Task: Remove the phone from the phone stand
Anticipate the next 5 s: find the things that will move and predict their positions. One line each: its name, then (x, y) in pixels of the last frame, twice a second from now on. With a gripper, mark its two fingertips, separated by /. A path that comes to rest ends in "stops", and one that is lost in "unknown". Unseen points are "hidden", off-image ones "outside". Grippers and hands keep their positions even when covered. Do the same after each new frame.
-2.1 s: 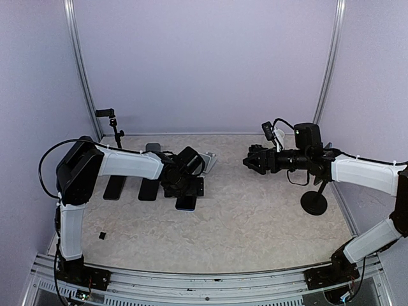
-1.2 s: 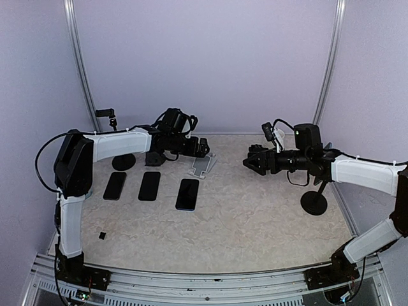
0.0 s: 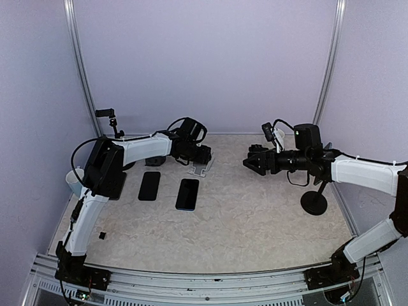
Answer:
small silver phone stand: (201, 164) (189, 159) (185, 157) hidden hidden (184, 156) (184, 156) hidden hidden (184, 156) (184, 156)
black phone with blue edge: (187, 194) (187, 194) (187, 194) (187, 194) (187, 194) (187, 194) (185, 190) (183, 185) stops
robot's left gripper: (195, 156)/(209, 159) (182, 152)/(196, 151) (173, 151)/(194, 150) (178, 157)/(202, 158) (176, 182)/(200, 184) (177, 191)/(199, 192) (174, 185)/(192, 184) (174, 183)/(197, 182) (176, 161)/(200, 160) (184, 162)/(208, 163) (187, 163)/(210, 163)
robot's right gripper: (244, 163)/(256, 159) (243, 163)/(256, 159) (243, 163)/(256, 159) (244, 163)/(256, 159) (244, 162)/(257, 158) (245, 162)/(257, 158) (245, 162)/(257, 157) (244, 163)/(256, 159) (242, 153)/(257, 149) (270, 139)/(290, 139) (312, 153)/(334, 158)

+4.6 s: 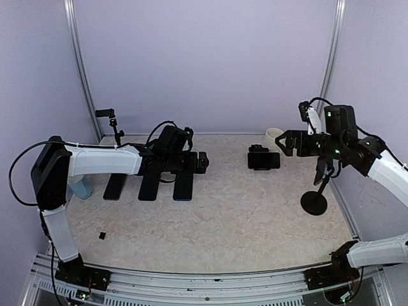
black round-base phone stand: (317, 187) (317, 187) (317, 187) (317, 187) (314, 187) (297, 188) (274, 190) (258, 190) (248, 188) (245, 187) (243, 187)
black phone with teal edge: (323, 164) (323, 164) (323, 164) (322, 164) (319, 164) (306, 163) (282, 165) (262, 167) (250, 167) (246, 166) (244, 165)
robot's left gripper: (185, 162)/(208, 163) (187, 163)/(211, 163) (184, 169)/(206, 168) (182, 165)/(205, 163) (180, 163)/(203, 161) (180, 162)/(202, 160) (179, 160)/(202, 158) (173, 154)/(196, 151) (173, 155)/(196, 152) (175, 156)/(197, 152) (186, 164)/(206, 160)
robot's right gripper: (276, 140)/(298, 141) (314, 152)/(336, 158) (318, 153)/(336, 159) (320, 159)/(332, 163) (323, 160)/(329, 162) (311, 156)/(316, 158) (289, 158)/(293, 159) (265, 164)/(269, 163) (253, 165)/(257, 164) (250, 163)/(253, 162) (250, 164)/(253, 163)

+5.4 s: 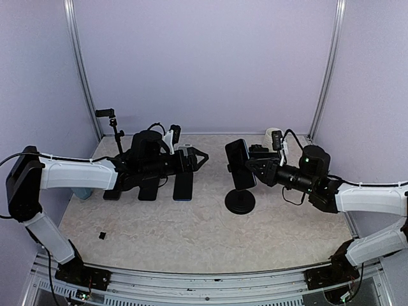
robot's left gripper: (189, 161)/(208, 157) (188, 161)/(207, 156) (187, 160)/(206, 155) (208, 162)/(224, 150) (221, 165)/(242, 153) (224, 168)/(247, 157) (224, 167)/(247, 156) (221, 167)/(245, 157) (224, 169)/(248, 160) (225, 168)/(247, 161) (225, 166)/(247, 164)
robot's right gripper: (246, 164)/(249, 164) (244, 164)/(248, 163) (239, 172)/(251, 170) (256, 156)/(268, 155) (264, 168)/(274, 170) (253, 187)/(259, 188) (241, 192)/(247, 193) (238, 190)/(243, 190) (236, 189)/(241, 189) stops

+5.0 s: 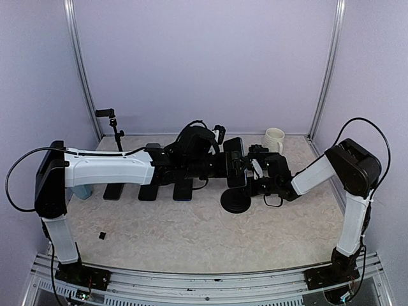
robot's left gripper: (225, 166)/(247, 164) (225, 162)/(246, 170) (225, 158)/(245, 173) (223, 158)/(245, 175) (214, 156)/(238, 174) (187, 147)/(213, 157) (177, 152)/(199, 158) (188, 163)/(209, 171) (189, 163)/(211, 173) (193, 165)/(214, 176) (206, 169)/(222, 182)
robot's right gripper: (234, 188)/(238, 188) (233, 188)/(238, 187) (233, 188)/(238, 187) (232, 188)/(238, 187) (233, 193)/(241, 191) (241, 176)/(256, 173) (257, 174)/(269, 171) (233, 179)/(247, 177) (230, 172)/(241, 171) (232, 172)/(238, 171) (234, 172)/(238, 171)

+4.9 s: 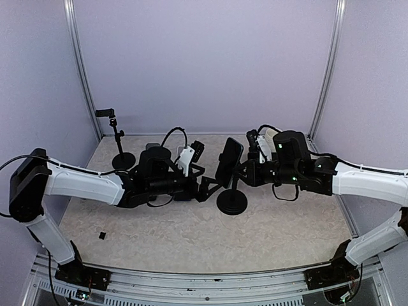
black round-base phone stand: (232, 187) (232, 188) (232, 189) (232, 190) (231, 191) (232, 191) (233, 188) (233, 182) (230, 167) (222, 155) (215, 145)
black phone with teal edge: (229, 163) (229, 165) (229, 165) (229, 165) (227, 166) (232, 170) (224, 167) (195, 151) (188, 159) (183, 160) (179, 161)
robot's left gripper: (204, 170)/(221, 183) (215, 170)/(229, 183) (225, 171)/(240, 184) (224, 171)/(237, 180) (224, 172)/(235, 180) (226, 173)/(235, 182) (232, 176)/(239, 188) (196, 158)/(206, 166) (186, 164)/(197, 171) (180, 166)/(192, 172) (178, 167)/(190, 172)
robot's right gripper: (233, 171)/(238, 171) (234, 174)/(239, 173) (235, 174)/(239, 174) (235, 174)/(239, 173) (235, 175)/(239, 174) (237, 175)/(241, 174) (238, 175)/(242, 174) (237, 163)/(241, 163) (229, 143)/(233, 142) (218, 133)/(222, 132) (215, 128)/(219, 127)

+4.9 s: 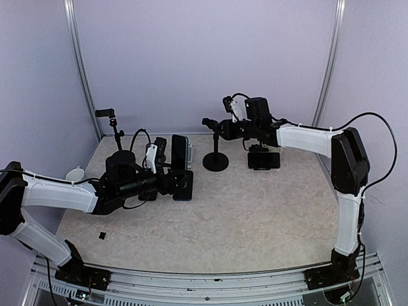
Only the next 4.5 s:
black phone with teal edge: (179, 161) (180, 161) (180, 161) (189, 162) (200, 163) (205, 165) stops
robot's left gripper: (179, 167)/(191, 173) (179, 169)/(191, 174) (179, 167)/(193, 171) (186, 166)/(201, 169) (198, 170)/(214, 174) (202, 171)/(219, 175) stops
robot's right gripper: (215, 129)/(219, 128) (214, 127)/(221, 127) (215, 119)/(230, 117) (217, 138)/(230, 136) (215, 164)/(228, 163) (217, 161)/(230, 160) (216, 164)/(224, 165) (210, 166)/(216, 167) (210, 166)/(212, 166) (210, 166)/(212, 166)

